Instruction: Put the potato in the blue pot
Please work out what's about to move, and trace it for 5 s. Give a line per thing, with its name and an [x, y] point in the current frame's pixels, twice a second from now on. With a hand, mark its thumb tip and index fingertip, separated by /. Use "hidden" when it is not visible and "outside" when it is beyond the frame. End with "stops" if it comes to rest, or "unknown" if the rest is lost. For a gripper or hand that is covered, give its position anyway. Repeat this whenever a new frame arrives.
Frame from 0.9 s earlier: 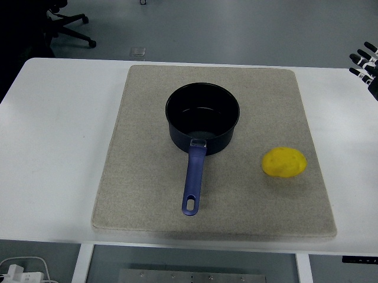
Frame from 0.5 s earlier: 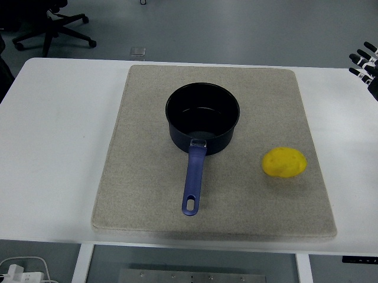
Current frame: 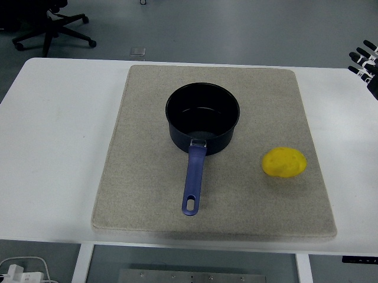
yellow potato: [284, 162] [284, 162] [284, 162] [284, 162] [284, 162] [284, 162] [284, 162] [284, 162] [284, 162] [284, 162] [290, 151]
black and white robot hand: [350, 54]/[364, 41] [346, 50]/[360, 37] [342, 51]/[355, 38] [332, 56]/[345, 36] [315, 73]/[322, 34] [311, 113]/[299, 70] [320, 156]/[296, 115] [307, 167]/[281, 127] [295, 177]/[271, 138] [288, 182]/[265, 147] [291, 169]/[270, 139]

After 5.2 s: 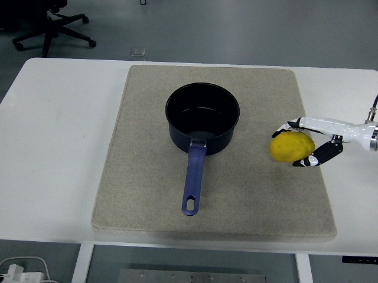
yellow potato: [292, 147] [293, 140] [308, 110] [297, 92] [212, 100] [195, 102] [205, 98] [205, 111] [203, 126] [201, 113] [200, 112]
black and white robot hand: [293, 165]/[272, 136] [294, 158]/[273, 130] [308, 129]/[287, 99] [296, 111]/[275, 81] [216, 117]/[193, 89] [200, 119]/[177, 92] [209, 113]/[188, 86] [211, 113]/[188, 82] [218, 103]/[195, 62] [242, 74]/[234, 33] [286, 45]/[301, 13]

